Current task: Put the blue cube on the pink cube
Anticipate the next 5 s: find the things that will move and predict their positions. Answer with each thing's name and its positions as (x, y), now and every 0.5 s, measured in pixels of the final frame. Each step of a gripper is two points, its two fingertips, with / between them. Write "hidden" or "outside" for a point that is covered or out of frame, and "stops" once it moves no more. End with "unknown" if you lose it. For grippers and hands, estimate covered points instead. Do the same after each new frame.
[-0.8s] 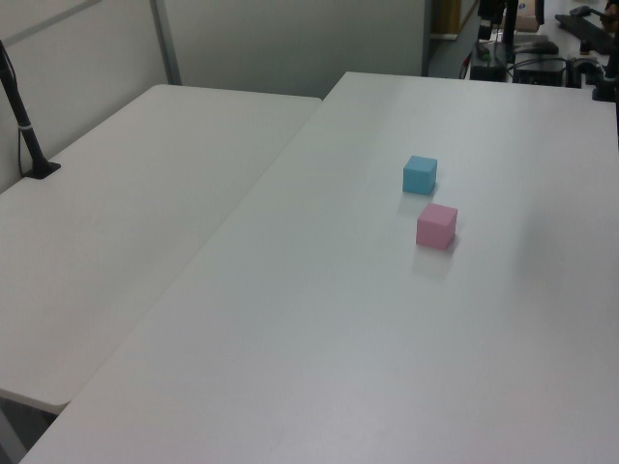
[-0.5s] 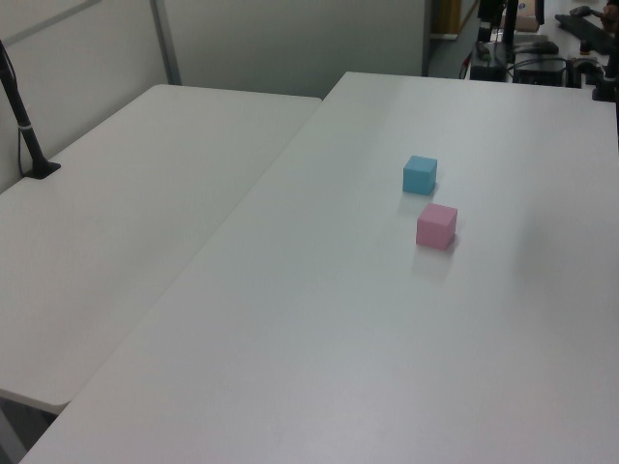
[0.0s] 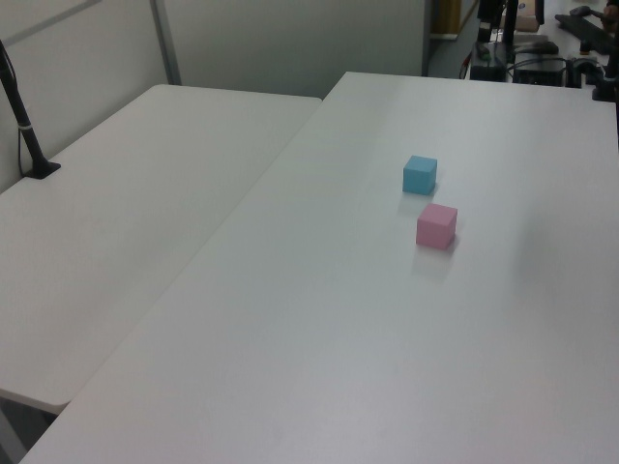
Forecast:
gripper: (494, 26)/(484, 42) (494, 26)/(484, 42) (494, 27)/(484, 42) (495, 27)/(485, 43) (499, 29)/(490, 44) (501, 35)/(497, 49) (456, 98)/(446, 112) (430, 141)/(417, 157) (430, 159)/(418, 177) (430, 165)/(420, 181) (431, 158)/(425, 169)

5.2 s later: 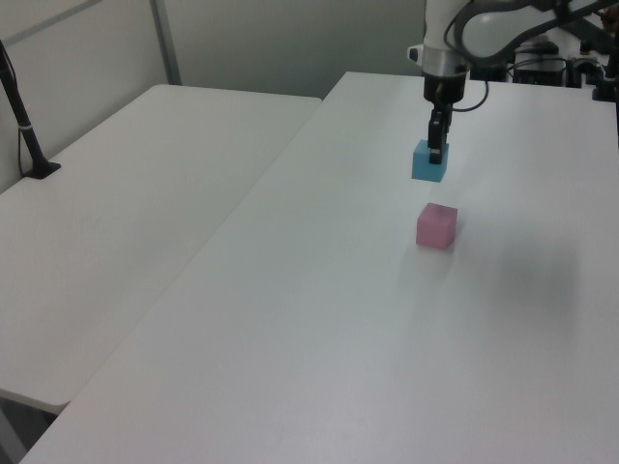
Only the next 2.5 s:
blue cube: (430, 160) (437, 182) (442, 195) stops
gripper: (440, 152)/(435, 163) (450, 172)/(445, 185) (454, 185)/(447, 201) (453, 176)/(441, 201) (483, 82)/(465, 105) (508, 28)/(495, 43)

